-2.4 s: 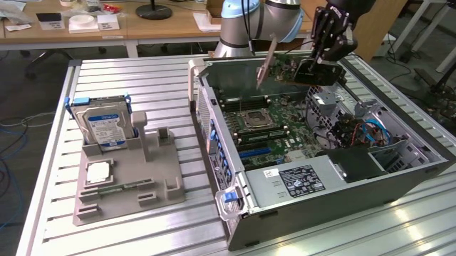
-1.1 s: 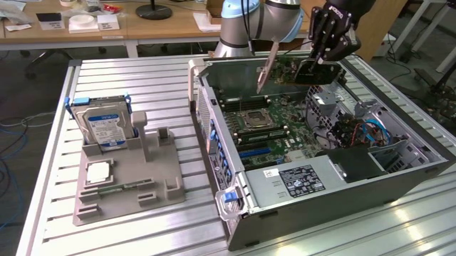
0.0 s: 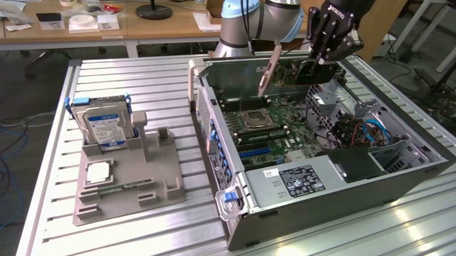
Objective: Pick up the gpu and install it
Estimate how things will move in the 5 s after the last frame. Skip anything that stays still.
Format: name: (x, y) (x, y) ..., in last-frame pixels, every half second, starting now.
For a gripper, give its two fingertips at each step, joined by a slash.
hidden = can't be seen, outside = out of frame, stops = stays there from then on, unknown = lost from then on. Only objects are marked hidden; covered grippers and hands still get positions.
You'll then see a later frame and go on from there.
graphics card: (302, 71) (302, 73) (302, 74) (301, 76) (301, 78) (301, 81) (301, 84) (301, 85) stops
gripper: (309, 66)/(313, 71) (309, 66)/(313, 71) (309, 68)/(313, 73) (309, 70)/(313, 75) (308, 72)/(312, 77) (307, 75)/(312, 80) (308, 78)/(312, 83) (309, 81)/(313, 86) stops

